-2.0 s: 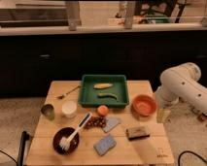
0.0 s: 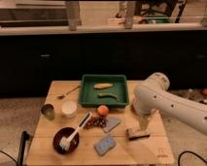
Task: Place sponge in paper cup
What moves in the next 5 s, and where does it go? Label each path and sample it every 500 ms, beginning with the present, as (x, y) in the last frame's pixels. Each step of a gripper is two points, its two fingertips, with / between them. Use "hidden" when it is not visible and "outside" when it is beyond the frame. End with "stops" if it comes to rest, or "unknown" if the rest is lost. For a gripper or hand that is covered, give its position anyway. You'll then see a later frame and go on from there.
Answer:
robot's right gripper: (142, 128)/(134, 104) (136, 130)/(127, 107) (132, 132)/(122, 109) (129, 134)/(119, 111) (125, 138)/(115, 115) (123, 142)/(113, 119) (120, 145)/(111, 122) (117, 149)/(109, 125) (116, 149)/(108, 126) (115, 150)/(105, 128) (113, 152)/(101, 131)

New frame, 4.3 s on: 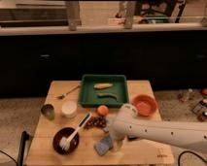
blue sponge: (105, 145) (105, 145) (105, 145) (105, 145) (106, 145) (108, 145) (109, 145) (106, 142) (103, 138) (100, 135) (95, 132)
robot's right gripper: (115, 150)/(107, 127) (114, 151)/(102, 129) (113, 153)/(99, 132) (112, 154)/(98, 134) (110, 150)/(102, 139) (109, 145)/(108, 143) (110, 142)/(110, 141) (110, 139)/(109, 138) (107, 135)/(106, 134) (102, 131)/(101, 130) (97, 128)/(96, 127)

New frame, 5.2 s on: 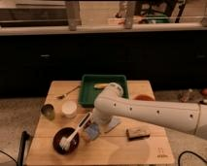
blue sponge: (93, 131) (87, 128) (81, 125) (81, 123) (81, 120) (79, 113) (76, 109) (73, 107) (70, 106) (67, 105) (66, 105)
robot's right gripper: (96, 127)/(95, 126) (89, 125)/(88, 124) (84, 122)/(82, 121) (83, 120)/(82, 119) (82, 117)/(81, 116) (80, 110)/(79, 109) (76, 105)/(75, 104) (72, 103)/(71, 103) (69, 104)/(67, 103) (72, 105)/(62, 102) (76, 107)/(55, 100)

